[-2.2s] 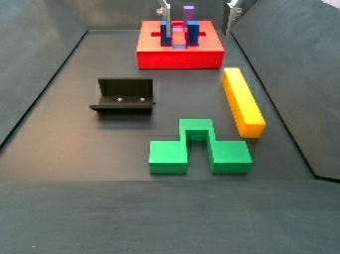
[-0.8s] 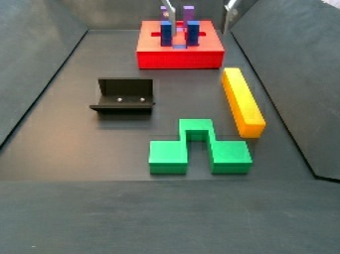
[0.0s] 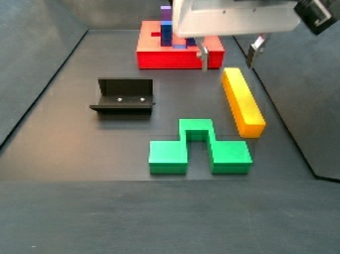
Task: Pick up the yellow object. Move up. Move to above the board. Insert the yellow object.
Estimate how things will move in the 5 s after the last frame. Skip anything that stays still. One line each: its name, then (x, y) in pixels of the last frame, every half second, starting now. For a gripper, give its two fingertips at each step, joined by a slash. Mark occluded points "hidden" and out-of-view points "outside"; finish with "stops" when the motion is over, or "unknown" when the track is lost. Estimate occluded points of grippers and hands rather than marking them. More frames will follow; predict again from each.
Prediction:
long yellow block: (243, 102) (243, 102) (243, 102) (243, 102) (243, 102) (241, 102) (240, 99) (241, 95) (241, 86) (252, 52) (263, 21)
gripper: (204, 68)/(246, 65) (214, 78)/(253, 76) (214, 82)/(252, 80) (215, 92)/(253, 90) (216, 99)/(252, 97) (226, 99)/(243, 98) (229, 96)/(245, 95) (226, 92)/(242, 91) (224, 89)/(240, 89) (229, 66)/(247, 65) outside

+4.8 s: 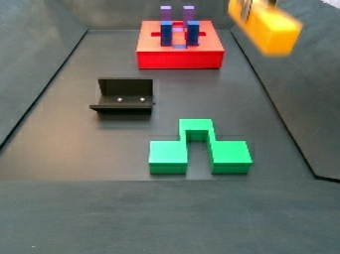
long yellow block: (263, 21) hidden hidden hidden hidden hidden (174, 1) (178, 3) (175, 5) (175, 8) (175, 9)
gripper: (244, 16)/(265, 15) outside outside outside outside outside outside outside outside (167, 4)/(180, 4) (167, 5)/(181, 5)

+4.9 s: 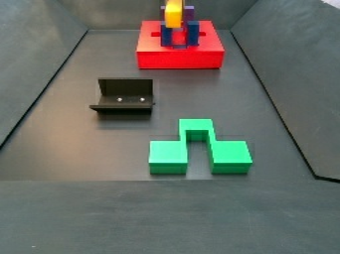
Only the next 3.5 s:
long yellow block: (174, 9) (178, 9) (181, 10) (182, 10) (180, 17) (179, 24) (180, 29) (180, 29)
gripper: (167, 6)/(180, 6) (170, 7)/(183, 7) (172, 9)/(185, 8) (174, 9)/(187, 8) (169, 17)/(182, 16) (170, 22)/(183, 22) (172, 28)/(184, 27) (172, 28)/(184, 27)

